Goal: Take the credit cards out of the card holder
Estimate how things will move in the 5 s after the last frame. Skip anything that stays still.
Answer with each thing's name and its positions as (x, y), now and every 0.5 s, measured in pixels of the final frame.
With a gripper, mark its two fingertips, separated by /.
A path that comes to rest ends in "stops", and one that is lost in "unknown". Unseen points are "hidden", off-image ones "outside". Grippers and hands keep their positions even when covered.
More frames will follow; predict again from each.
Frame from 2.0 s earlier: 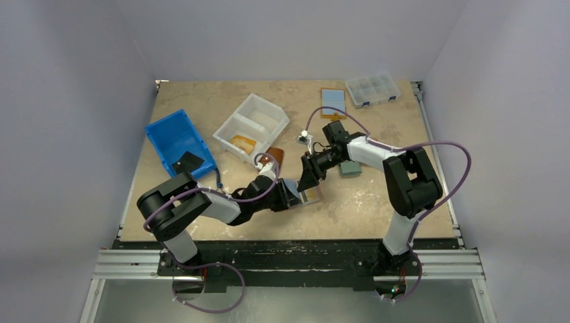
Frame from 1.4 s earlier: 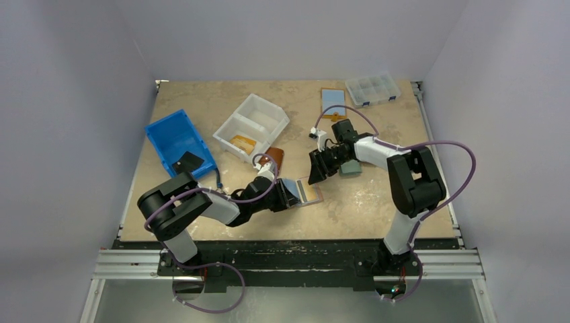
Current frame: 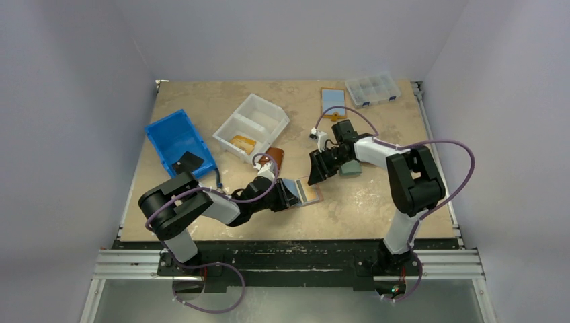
left gripper: (297, 198)/(293, 206) (298, 198)/(293, 206) (298, 198)/(294, 206) (299, 198)/(295, 205) (300, 197)/(296, 204) (294, 196)/(288, 205) (284, 193)/(274, 205) (286, 193)/(277, 203) (292, 193)/(285, 200) (293, 192)/(287, 198) (293, 191)/(290, 196)

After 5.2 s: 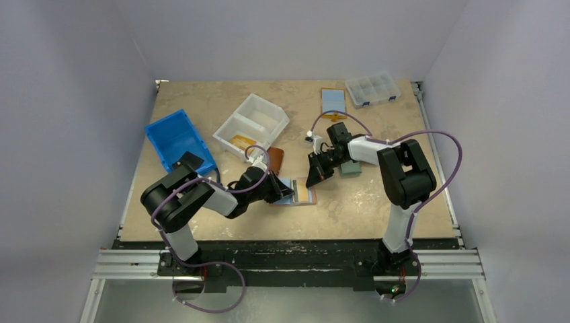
first gold credit card: (302, 191) (302, 191) (302, 192) (302, 192) (299, 192) (294, 195) (287, 196) (283, 198) (282, 201) stops
left gripper: (294, 191)/(291, 195) (295, 192)/(292, 195) (294, 192)/(291, 195) (296, 192)/(292, 196) (290, 192)/(288, 196) (285, 194)/(283, 197) (279, 194)/(278, 198) (277, 195)/(274, 200) (278, 195)/(272, 203) (275, 199)/(268, 209) (273, 204)/(266, 213)
right gripper: (306, 186)/(309, 187) (305, 186)/(309, 188) (307, 188)/(310, 190) (307, 188)/(310, 190) (307, 188)/(309, 190) (307, 188)/(313, 189) (307, 186)/(324, 187) (305, 188)/(326, 188) (300, 192)/(321, 191) (292, 199)/(299, 198) (292, 196)/(297, 197)

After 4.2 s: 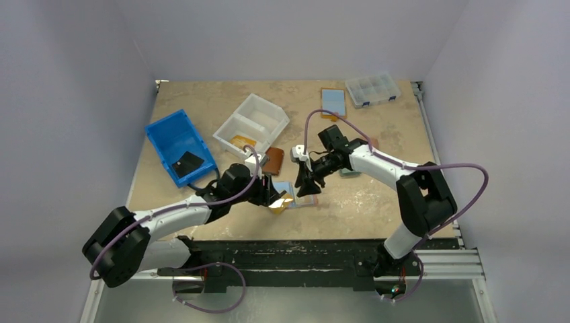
first gold credit card: (281, 203) (281, 203) (281, 203) (281, 203) (285, 191) (290, 176) (289, 170) stops
left gripper: (279, 195)/(272, 204) (273, 203)/(266, 212) (273, 204)/(267, 212) (273, 205)/(270, 208) (277, 193)/(275, 196) (281, 179)/(280, 183) (280, 172)/(280, 176) (282, 171)/(282, 175) (286, 169)/(286, 172) stops
right gripper: (297, 195)/(319, 192) (292, 197)/(298, 197) (291, 196)/(297, 196) (291, 196)/(297, 196) (301, 182)/(308, 195) (313, 164)/(321, 194) (309, 161)/(315, 185) (308, 166)/(308, 175) (298, 159)/(301, 170) stops

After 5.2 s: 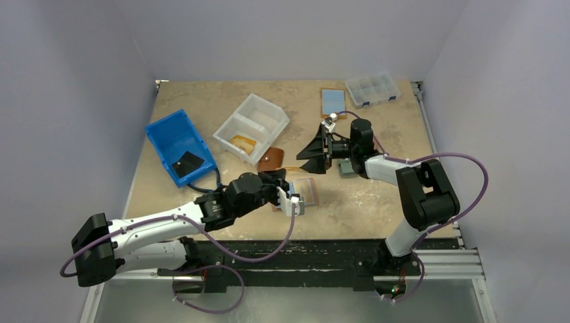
first gold credit card: (293, 169) (294, 166) (294, 164) (289, 158) (272, 128) (252, 129) (245, 141) stops
left gripper: (286, 169)/(286, 172) (286, 168)/(286, 172) (286, 167)/(287, 173) (282, 163)/(288, 175) (238, 134)/(271, 172) (200, 136)/(245, 159) (177, 144)/(228, 159) (184, 143)/(234, 161) (208, 152)/(248, 168) (247, 175)/(265, 181) (266, 178)/(281, 186)
right gripper: (297, 157)/(299, 169) (299, 155)/(302, 168) (299, 156)/(301, 167) (294, 158)/(295, 161) (277, 126)/(278, 130) (255, 129)/(258, 132) (246, 137)/(253, 140) (249, 130)/(261, 139) (281, 130)/(289, 148) (334, 148)/(324, 172) (332, 160)/(325, 176)

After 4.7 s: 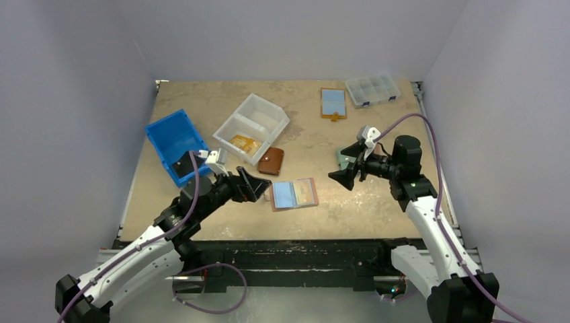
left gripper: (255, 177)/(272, 183) (272, 179)/(285, 188) (289, 181)/(298, 192) (290, 183)/(299, 193) (293, 185)/(301, 194) (297, 185)/(303, 193) (294, 188)/(298, 193) stops
right gripper: (341, 152)/(329, 175) (328, 164)/(323, 177) (315, 176)/(317, 180) (311, 181)/(314, 184) (310, 184)/(313, 186) (308, 187)/(311, 190) (306, 187)/(309, 189) stops

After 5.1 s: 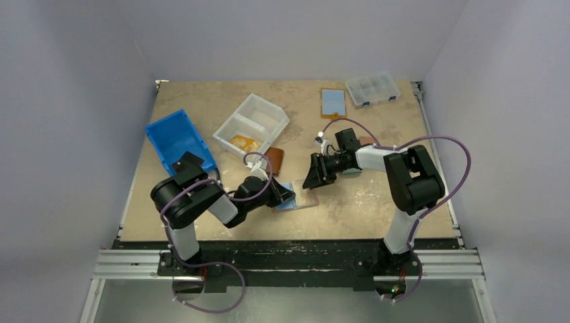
second gold credit card: (303, 194) (304, 194) (301, 193) (299, 192) (293, 191) (291, 192) (290, 193) (287, 196) (284, 197) (282, 194) (286, 190)
left gripper: (293, 192)/(295, 196) (295, 192)/(297, 196) (295, 191)/(298, 196) (296, 190)/(299, 196) (298, 191)/(301, 197) (298, 193)/(299, 200) (297, 198)/(295, 204) (289, 197)/(288, 202) (284, 196)/(283, 199) (284, 193)/(283, 197) (287, 191)/(286, 195)
right gripper: (303, 186)/(307, 188) (304, 187)/(306, 189) (301, 188)/(304, 190) (299, 188)/(301, 190) (295, 189)/(298, 192) (293, 190)/(296, 193) (291, 192)/(294, 194) (293, 194)/(297, 195) stops

